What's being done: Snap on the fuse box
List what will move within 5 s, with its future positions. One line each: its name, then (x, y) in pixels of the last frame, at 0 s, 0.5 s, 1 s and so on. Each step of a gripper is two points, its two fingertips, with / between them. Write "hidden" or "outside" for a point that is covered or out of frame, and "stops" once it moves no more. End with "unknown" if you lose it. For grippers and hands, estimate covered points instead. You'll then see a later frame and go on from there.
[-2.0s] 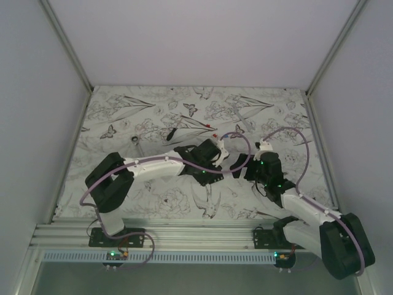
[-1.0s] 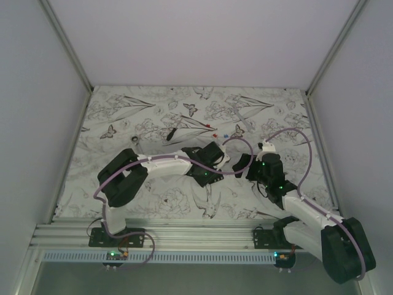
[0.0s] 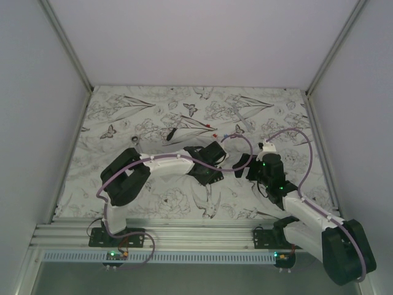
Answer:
red blade fuse: hidden hidden hidden hidden hidden hidden hidden hidden (216, 162) (210, 172) (210, 174)
left gripper: (204, 183)/(208, 181) (204, 184)/(208, 181) (206, 184)/(209, 182) (208, 174)/(211, 173) (209, 168)/(213, 166) (212, 170)/(216, 168) (216, 165)/(219, 163) (215, 163)/(218, 160) (213, 164)/(215, 161) (208, 174)/(209, 170) (209, 177)/(210, 173)
right gripper: (236, 177)/(247, 179) (236, 178)/(247, 179) (236, 178)/(247, 179) (232, 179)/(245, 182) (223, 170)/(229, 185) (216, 168)/(222, 181) (218, 164)/(224, 175) (218, 162)/(222, 170) (215, 165)/(217, 170) (209, 175)/(210, 180) (209, 177)/(209, 181)

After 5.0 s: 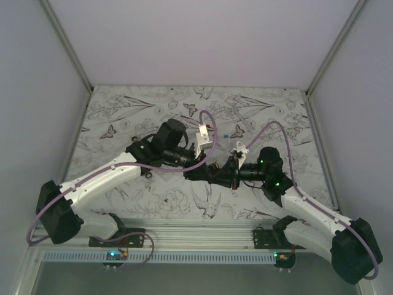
left gripper: (209, 177)/(210, 173) (209, 177)/(209, 173) (207, 176)/(208, 172) (202, 171)/(204, 168) (192, 167)/(195, 165) (195, 167)/(198, 165) (203, 165)/(206, 163) (209, 165)/(212, 165) (211, 167)/(214, 166) stops
right gripper: (209, 177)/(209, 181) (208, 178)/(209, 182) (208, 178)/(209, 183) (209, 174)/(212, 181) (222, 165)/(229, 174) (223, 170)/(230, 177) (224, 174)/(232, 179) (233, 174)/(243, 177) (236, 174)/(247, 177) stops

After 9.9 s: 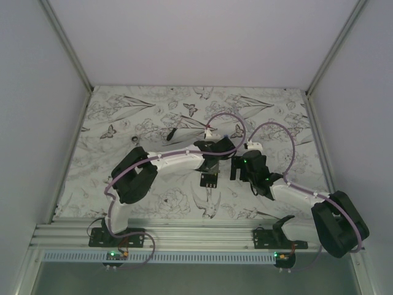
left gripper: (208, 173)/(211, 173) (206, 174)/(210, 174) (203, 170)/(212, 170) (183, 177)/(188, 176) (178, 178)/(185, 176) (176, 179)/(184, 177) (176, 179)/(185, 176) (176, 179)/(185, 177) (174, 178)/(184, 175) (171, 177)/(180, 175) (171, 177)/(180, 174)
right gripper: (232, 179)/(243, 181) (232, 179)/(243, 181) (227, 178)/(238, 179) (209, 171)/(215, 173) (206, 175)/(211, 175) (206, 175)/(210, 175) (205, 174)/(209, 173) (205, 174)/(209, 173) (202, 158)/(211, 155) (220, 141)/(229, 139) (221, 140)/(229, 139)

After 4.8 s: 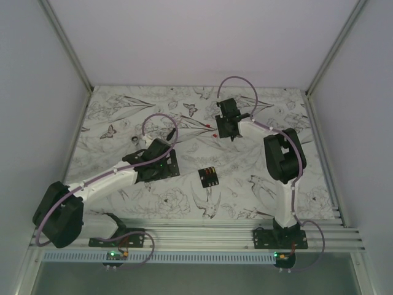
blue blade fuse: hidden hidden hidden hidden (206, 170) (237, 183) (277, 200) (277, 200) (277, 200) (274, 198) (262, 189)
left gripper: (170, 177)/(179, 175) (171, 177)/(181, 174) (173, 176)/(183, 173) (182, 167)/(195, 163) (192, 161)/(202, 157) (196, 162)/(202, 158) (188, 165)/(198, 162) (180, 166)/(191, 162) (175, 167)/(186, 162) stops
right gripper: (220, 138)/(228, 136) (224, 144)/(230, 143) (228, 152)/(232, 151) (216, 157)/(221, 160) (206, 158)/(211, 163) (206, 157)/(213, 164) (230, 164)/(239, 169) (257, 176)/(272, 188) (267, 187)/(283, 201) (267, 192)/(279, 203) (256, 185)/(266, 192)

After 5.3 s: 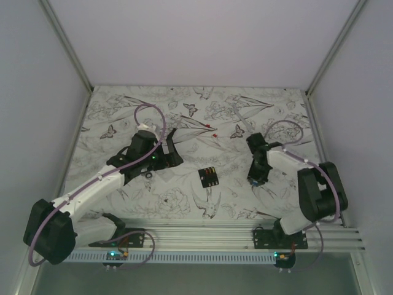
blue blade fuse: (254, 183) (244, 179) (244, 179) (244, 179) (244, 179) (240, 180) (227, 170) (213, 163) (208, 161) (205, 161) (200, 159)
left gripper: (173, 167)/(183, 161) (174, 167)/(185, 162) (174, 168)/(186, 163) (174, 168)/(187, 164) (174, 169)/(187, 165) (179, 171)/(193, 167) (192, 173)/(205, 170) (203, 170)/(210, 166) (204, 167)/(208, 163) (203, 167)/(205, 163) (198, 165)/(200, 162)
right gripper: (249, 181)/(258, 185) (238, 178)/(251, 181) (239, 176)/(251, 179) (240, 176)/(249, 179) (240, 176)/(248, 179) (237, 176)/(243, 179) (226, 167)/(230, 170) (212, 159)/(216, 163) (207, 157)/(212, 161) (204, 156)/(211, 160) (211, 150)/(220, 158)

